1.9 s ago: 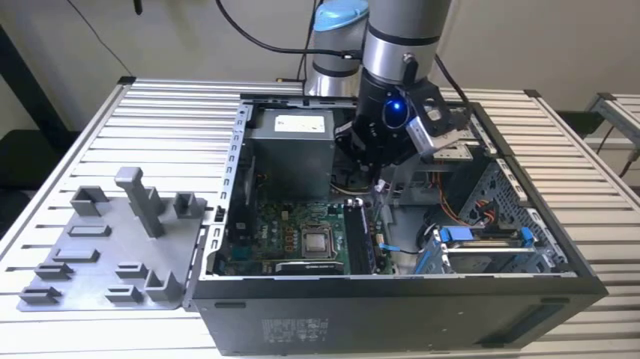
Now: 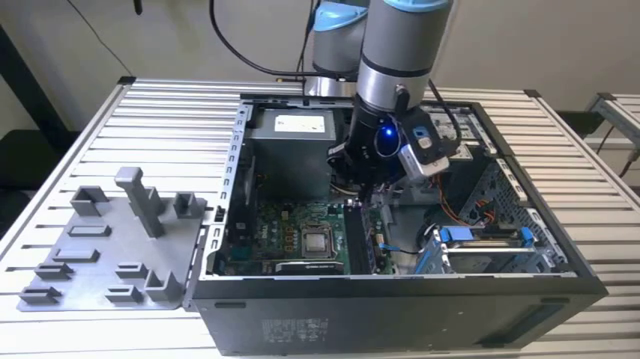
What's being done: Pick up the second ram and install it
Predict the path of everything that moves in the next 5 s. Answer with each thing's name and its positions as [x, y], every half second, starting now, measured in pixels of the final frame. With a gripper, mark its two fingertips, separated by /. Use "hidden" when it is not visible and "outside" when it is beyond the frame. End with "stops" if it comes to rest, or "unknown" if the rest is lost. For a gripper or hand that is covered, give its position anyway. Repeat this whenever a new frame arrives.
RAM stick: [367, 208] [366, 213] [365, 218] [365, 223] [365, 226] [366, 229] [366, 231] stops
gripper: [374, 178]/[371, 178] [372, 183]/[370, 183] [370, 188]/[367, 188] [369, 194]/[367, 194] [369, 197]/[367, 197] [369, 200]/[367, 200] [369, 203]/[366, 203] stops

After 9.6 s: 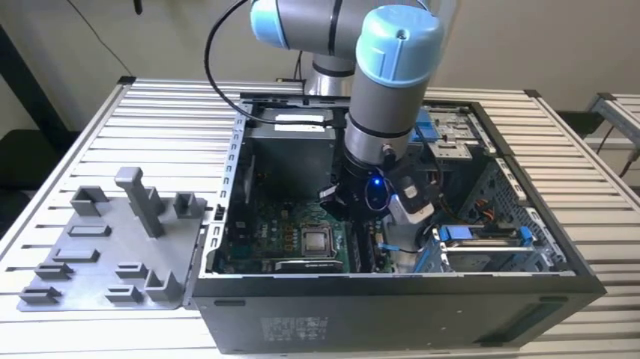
gripper: [365, 210]/[362, 210] [365, 210]/[361, 211] [370, 207]/[359, 208] [372, 200]/[360, 201] [369, 200]/[363, 200] stops

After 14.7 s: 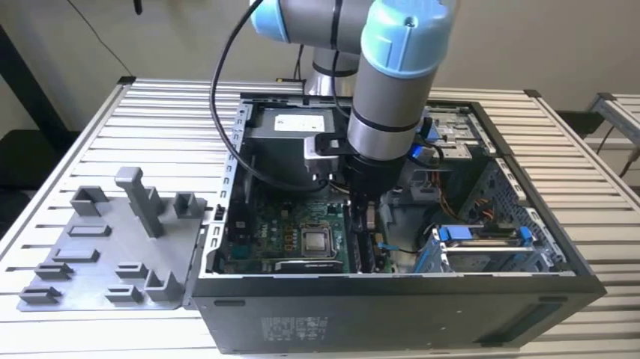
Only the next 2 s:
gripper: [365, 209]/[365, 210] [367, 202]/[367, 202] [369, 195]/[369, 195] stops

